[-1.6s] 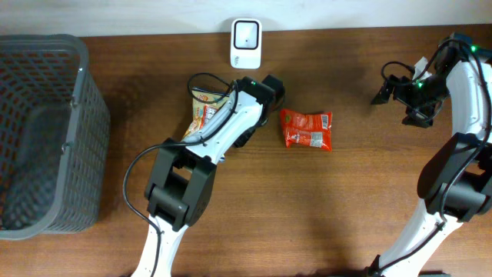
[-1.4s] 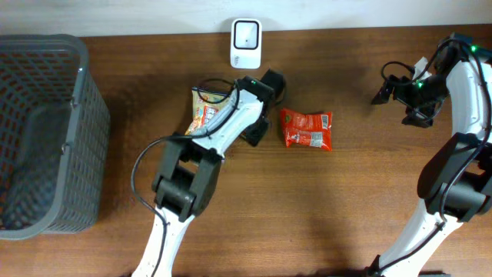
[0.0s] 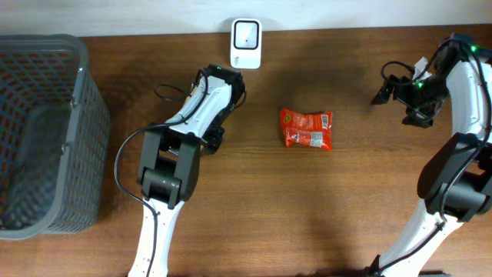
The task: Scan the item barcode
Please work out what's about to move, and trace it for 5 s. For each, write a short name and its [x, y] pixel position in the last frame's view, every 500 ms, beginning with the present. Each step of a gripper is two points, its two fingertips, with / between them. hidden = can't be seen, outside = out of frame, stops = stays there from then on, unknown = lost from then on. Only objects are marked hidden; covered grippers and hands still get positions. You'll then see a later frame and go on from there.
yellow snack bag: [192, 120] [202, 116] [247, 106] [253, 107] [266, 105] [323, 108] [283, 92] [254, 97] [234, 110] [241, 114] [247, 118]
robot's left gripper: [178, 139]/[200, 156] [188, 158]/[188, 158] [256, 106]/[256, 106] [248, 106]/[248, 106] [287, 109]/[287, 109] [346, 92]/[346, 92] [297, 104]/[297, 104] [237, 125]/[237, 125] [223, 82]/[257, 94] [239, 116]/[239, 116] [264, 110]/[264, 110]

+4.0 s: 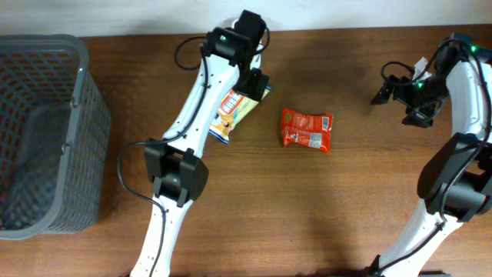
yellow snack bag: [234, 110] [241, 114] [247, 118] [231, 120] [212, 117] [194, 111] [176, 105] stops
red snack packet: [307, 130] [307, 130] [307, 130] [307, 130] [307, 130] [307, 130] [307, 130] [306, 130] [304, 130] [368, 123] [290, 135]
robot's left gripper: [223, 82]/[257, 94] [239, 116]/[239, 116] [264, 110]/[264, 110] [212, 100]/[241, 93] [214, 123]/[214, 123] [185, 88]/[185, 88] [273, 129]/[303, 137] [184, 77]/[221, 77] stops
robot's right gripper: [373, 103]/[402, 120] [373, 103]/[402, 120] [373, 103]/[402, 120] [373, 103]/[402, 120] [373, 103]/[402, 120] [373, 103]/[402, 120] [373, 103]/[402, 120] [373, 101]/[402, 118] [314, 125]/[342, 127] [373, 112]/[373, 112] [285, 132]/[303, 126]

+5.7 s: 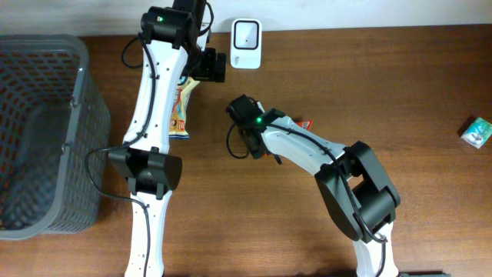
red snack packet: [287, 136] [289, 135] [295, 134] [304, 131] [315, 128] [322, 129] [301, 121] [282, 127] [280, 124] [261, 78] [250, 36]
robot's right gripper: [261, 146]/[279, 136] [288, 123]/[292, 122] [261, 150]/[289, 135] [273, 114]/[273, 114] [359, 120]/[380, 135] [319, 125]/[333, 132] [304, 103]/[304, 103] [276, 119]/[298, 127] [276, 123]/[298, 132] [272, 90]/[273, 90] [255, 30]/[255, 31]

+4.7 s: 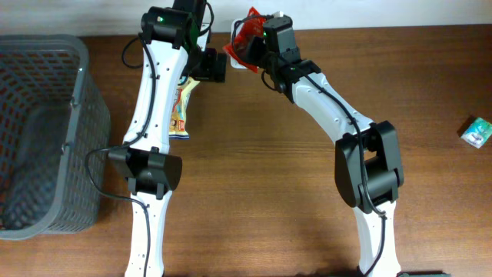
yellow snack bag: [172, 104] [172, 104] [172, 104] [172, 104] [174, 108] [175, 113] [208, 118] [242, 123] [277, 128] [274, 116] [269, 102]
red snack packet: [247, 40] [252, 34] [470, 105] [487, 165] stops
robot's left gripper: [184, 77]/[221, 77] [184, 77]/[221, 77] [184, 77]/[221, 77] [184, 77]/[221, 77] [172, 88]/[209, 88] [183, 119]/[183, 119] [263, 94]/[263, 94] [274, 112]/[274, 112] [188, 89]/[225, 91] [168, 96]/[204, 96] [168, 96]/[204, 96]
robot's right gripper: [253, 49]/[253, 49] [255, 39]/[255, 39] [486, 100]/[486, 100] [392, 87]/[414, 109] [358, 93]/[390, 104] [358, 93]/[390, 104] [358, 93]/[390, 104] [357, 93]/[390, 104] [358, 93]/[390, 104] [270, 125]/[297, 136] [272, 120]/[272, 120]

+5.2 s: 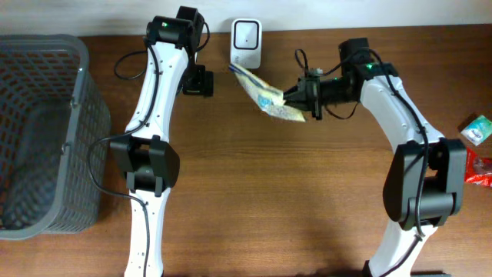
yellow snack bag: [266, 95] [297, 123] [294, 125] [266, 48] [364, 92] [462, 136] [484, 145] hidden [484, 147] stops
robot's right gripper: [275, 99]/[275, 99] [304, 118]/[321, 129] [289, 120]/[315, 138] [266, 56]/[266, 56] [243, 79]/[244, 79] [454, 113]/[455, 114] outside [460, 100]/outside [378, 149]/[418, 169] [342, 165]/[378, 160] [347, 167]/[386, 165]

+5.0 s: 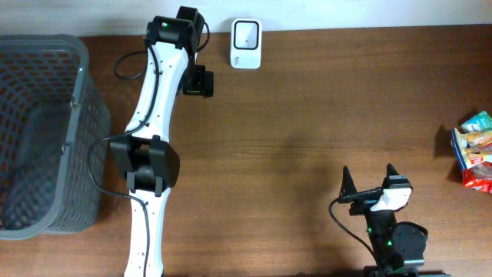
robot's left gripper: [168, 96]/[204, 96] [168, 96]/[204, 96] [168, 97]/[204, 98] [172, 99]/[212, 101] [157, 148]/[197, 155] [133, 176]/[173, 176] [125, 178]/[166, 175] stops

